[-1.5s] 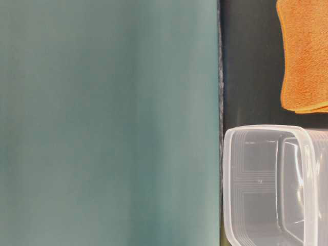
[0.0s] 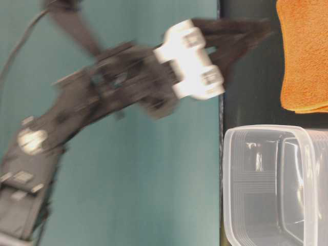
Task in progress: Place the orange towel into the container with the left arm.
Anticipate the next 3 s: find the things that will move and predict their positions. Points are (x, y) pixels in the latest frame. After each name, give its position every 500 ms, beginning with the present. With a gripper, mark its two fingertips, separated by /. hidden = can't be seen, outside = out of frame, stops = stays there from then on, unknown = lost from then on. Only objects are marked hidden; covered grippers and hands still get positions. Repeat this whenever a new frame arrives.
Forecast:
orange towel: (306, 55) (306, 55) (306, 53) (140, 103) (205, 190) (235, 190) (249, 189)
black robot gripper: (270, 23)/(272, 32) (327, 28)/(327, 47) (310, 31)/(310, 39) (118, 108)/(119, 113) (185, 195)/(185, 203) (214, 195)/(215, 203) (225, 194)/(227, 202)

